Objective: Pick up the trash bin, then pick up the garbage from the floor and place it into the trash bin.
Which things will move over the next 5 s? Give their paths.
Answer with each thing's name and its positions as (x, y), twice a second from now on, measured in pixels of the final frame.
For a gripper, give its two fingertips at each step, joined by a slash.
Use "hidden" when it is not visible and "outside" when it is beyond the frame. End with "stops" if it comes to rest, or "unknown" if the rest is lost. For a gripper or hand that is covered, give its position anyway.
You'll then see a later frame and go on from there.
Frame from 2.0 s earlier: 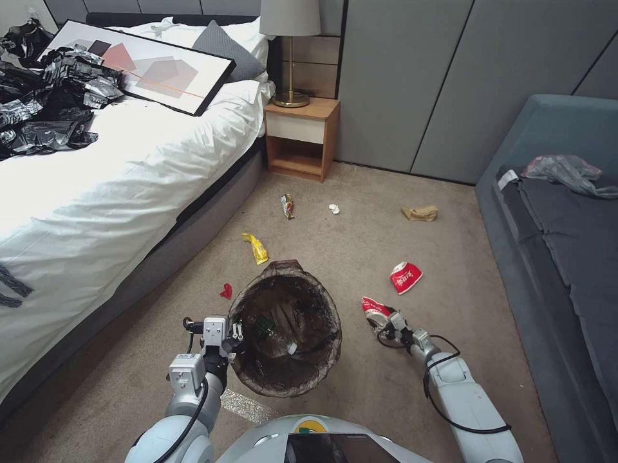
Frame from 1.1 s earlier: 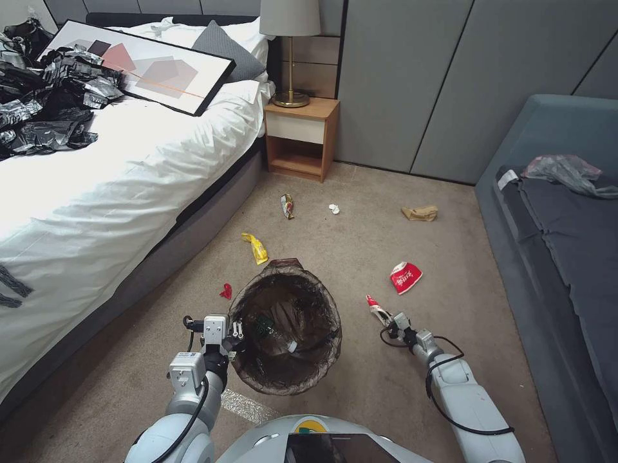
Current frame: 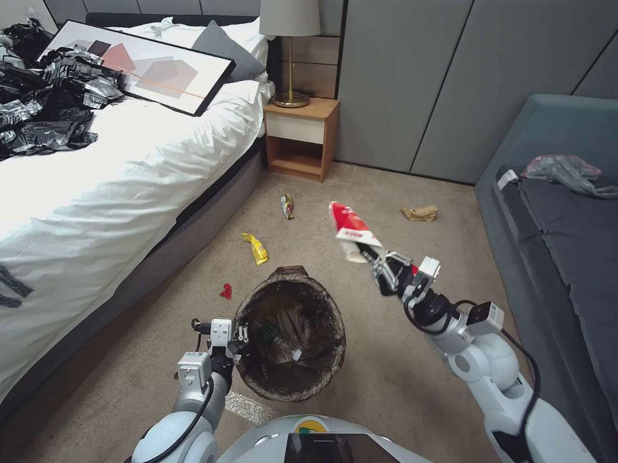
trash bin with dark liner: (291, 335) (293, 337) (292, 336) (292, 335) (291, 334) (289, 331) (286, 326) (282, 321) stops
flattened red paper cup: (355, 234) (286, 298) (289, 311) (286, 330) (295, 328) (300, 318) (295, 313) (291, 309) stops
flattened red paper cup: (406, 278) (406, 278) (406, 278) (406, 278) (406, 278) (406, 278) (406, 278) (406, 278) (406, 278) (409, 287) (415, 304)
brown paper bag: (420, 213) (420, 213) (420, 213) (420, 213) (420, 213) (420, 213) (420, 213) (420, 213) (420, 213) (423, 219) (428, 229)
crumpled white tissue: (334, 208) (334, 208) (334, 208) (334, 208) (334, 208) (334, 208) (334, 208) (334, 208) (334, 208) (335, 214) (336, 223)
robot's left gripper: (249, 312)/(249, 312) (252, 315)/(253, 315) (252, 314)/(252, 314) (252, 314)/(252, 314) (252, 313)/(252, 313) (251, 312)/(251, 312) (243, 305)/(243, 305) (240, 301)/(241, 301) stops
robot's right gripper: (358, 239)/(357, 239) (290, 308)/(290, 308) (291, 316)/(291, 317) (296, 314)/(291, 327) (305, 304)/(290, 341) (325, 257)/(299, 301) (451, 242)/(398, 244) (463, 280)/(413, 275) (463, 285)/(412, 281) (469, 274)/(418, 270) (470, 271)/(419, 268)

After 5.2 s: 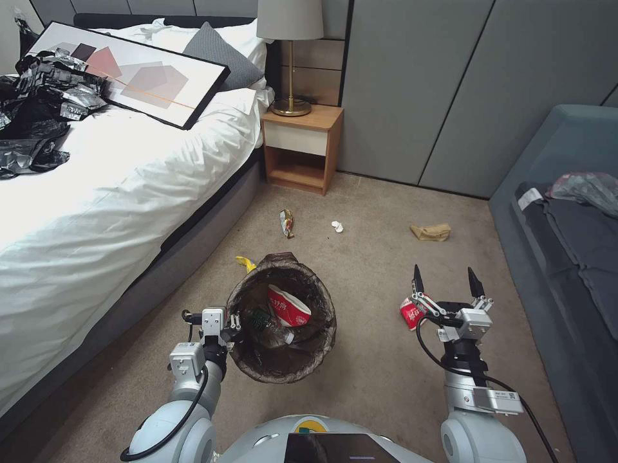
trash bin with dark liner: (281, 319) (280, 320) (280, 321) (282, 323) (280, 324) (281, 325) (282, 326) (283, 327) stops
flattened red paper cup: (417, 312) (420, 317) (420, 318) (420, 318) (420, 318) (421, 315) (420, 312) (416, 308) (412, 304) (389, 279) (365, 254)
robot's right gripper: (469, 270)/(418, 267) (469, 262)/(417, 261) (445, 251)/(406, 243) (422, 283)/(391, 275) (424, 296)/(394, 287) (429, 310)/(399, 302) (418, 310)/(395, 304) (415, 304)/(403, 302) (411, 302)/(406, 301) (415, 291)/(410, 290) (391, 239)/(386, 240)

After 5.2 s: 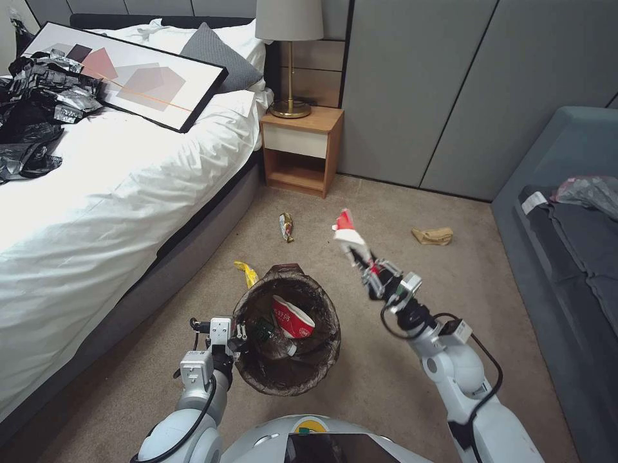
flattened red paper cup: (355, 244) (299, 299) (292, 311) (290, 336) (280, 345) (277, 342) stops
brown paper bag: (433, 236) (433, 236) (433, 236) (433, 236) (433, 236) (433, 236) (433, 236) (433, 236) (433, 236) (436, 243) (442, 254)
crumpled white tissue: (338, 231) (338, 231) (338, 231) (338, 231) (338, 231) (338, 231) (338, 231) (338, 231) (338, 231) (339, 236) (340, 246)
robot's right gripper: (359, 244)/(355, 247) (305, 307)/(302, 314) (294, 318)/(291, 324) (299, 306)/(287, 333) (307, 300)/(288, 343) (342, 255)/(308, 291) (446, 272)/(397, 271) (468, 290)/(417, 280) (473, 285)/(421, 276) (477, 278)/(425, 270) (478, 276)/(426, 269)

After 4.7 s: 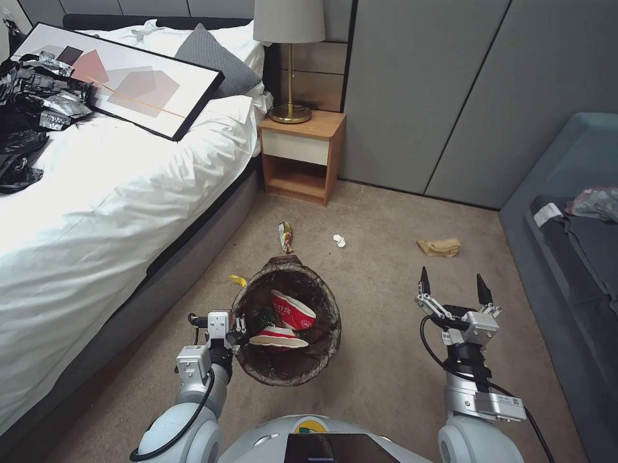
brown paper bag: (438, 248) (444, 258) (452, 272) (459, 284) (466, 298) (476, 313) (482, 324) (489, 334) (495, 344) stops
crumpled white tissue: (339, 240) (340, 250) (343, 263) (345, 275) (347, 289) (350, 303) (351, 313) (353, 322) (354, 332) stops
robot's right gripper: (478, 277)/(426, 269) (478, 276)/(427, 268) (479, 276)/(427, 268) (479, 274)/(427, 267) (479, 274)/(427, 267) (480, 273)/(428, 266) (483, 271)/(431, 264) (510, 260)/(452, 251) (534, 259)/(478, 245) (484, 307)/(448, 288) (478, 328)/(445, 308)

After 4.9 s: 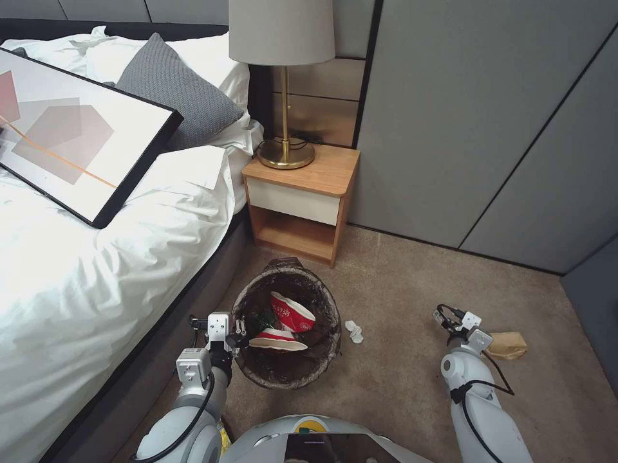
brown paper bag: (495, 344) (495, 344) (495, 344) (495, 344) (489, 340) (483, 335) (481, 329) (472, 263) (392, 255) (339, 272) (315, 295)
robot's right gripper: (475, 326)/(443, 306) (495, 336)/(460, 315) (509, 343)/(473, 320) (521, 355)/(483, 330) (509, 369)/(485, 352) (495, 356)/(491, 353) (494, 351)/(491, 349) (493, 335)/(490, 333) (479, 273)/(476, 272) (403, 250)/(400, 252) (314, 300)/(312, 303)

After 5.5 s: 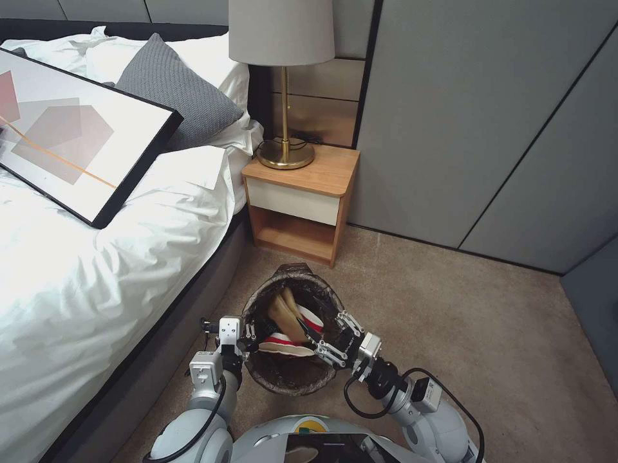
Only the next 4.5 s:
trash bin with dark liner: (295, 330) (292, 327) (289, 324) (285, 320) stops
flattened red paper cup: (300, 319) (298, 316) (296, 312) (292, 308) stops
flattened red paper cup: (285, 345) (283, 343) (280, 340) (276, 335) stops
robot's left gripper: (255, 310)/(255, 310) (254, 308)/(254, 308) (248, 303)/(248, 303) (245, 302)/(246, 302) stops
robot's right gripper: (313, 302)/(299, 322) (327, 297)/(300, 335) (421, 241)/(370, 255) (449, 252)/(396, 255) (454, 269)/(402, 269) (389, 290)/(357, 290) (376, 311)/(348, 313) (373, 320)/(346, 323) (368, 326)/(348, 329) (361, 334)/(356, 335)

